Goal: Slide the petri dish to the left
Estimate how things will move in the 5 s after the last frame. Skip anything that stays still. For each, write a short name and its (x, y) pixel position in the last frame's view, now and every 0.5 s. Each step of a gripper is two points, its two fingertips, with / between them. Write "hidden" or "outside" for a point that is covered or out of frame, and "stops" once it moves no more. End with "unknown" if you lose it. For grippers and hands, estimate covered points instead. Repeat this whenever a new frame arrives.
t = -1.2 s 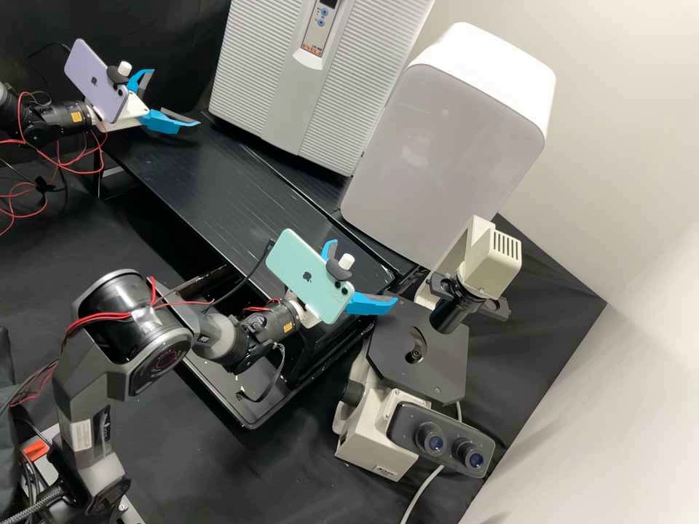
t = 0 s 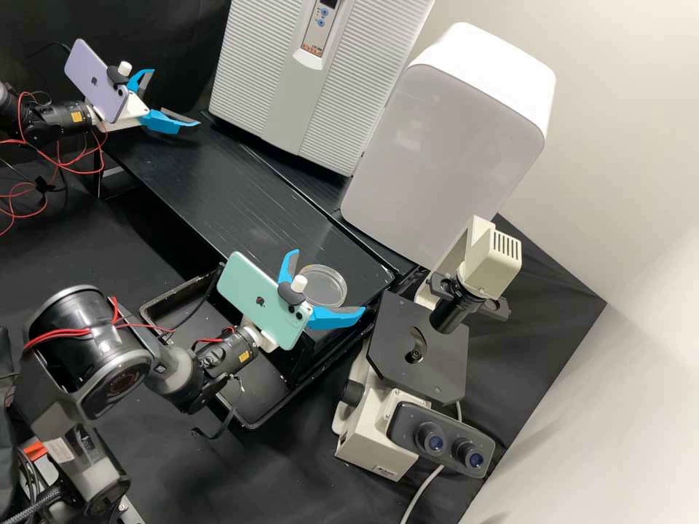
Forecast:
clear petri dish: (321, 287) (321, 287) (321, 287) (321, 287) (321, 286) (319, 282) (317, 277) (307, 265) (276, 227) (256, 202) (238, 191)
robot's right gripper: (362, 313)/(297, 255) (341, 310)/(274, 258) (342, 313)/(277, 260) (349, 312)/(285, 258) (345, 305)/(298, 265) (344, 298)/(297, 258) (345, 299)/(298, 259) (334, 285)/(286, 248) (300, 235)/(245, 205) (290, 202)/(232, 174) (267, 194)/(208, 168)

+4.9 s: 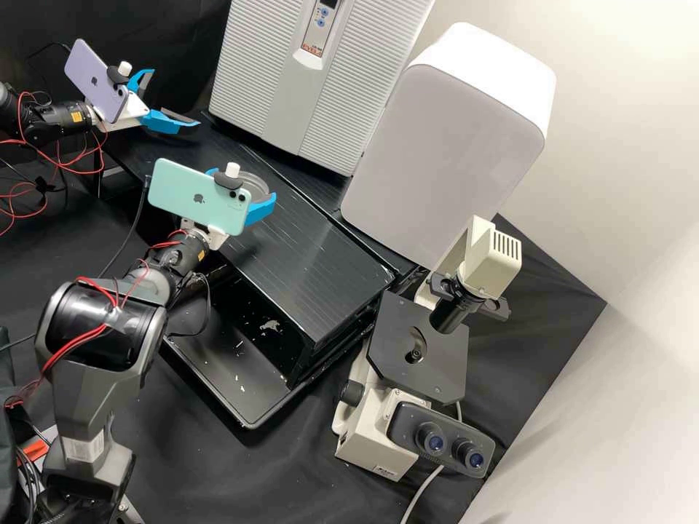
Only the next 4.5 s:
clear petri dish: (244, 192) (227, 188) (219, 187) (215, 179) (216, 171) (220, 171) (219, 171) (214, 168) (215, 174) (213, 174)
robot's right gripper: (273, 196)/(214, 170) (258, 189)/(199, 165) (246, 190)/(188, 169) (244, 175)/(184, 158) (243, 171)/(185, 154) (249, 167)/(193, 153) (247, 165)/(190, 152) (251, 165)/(174, 151) stops

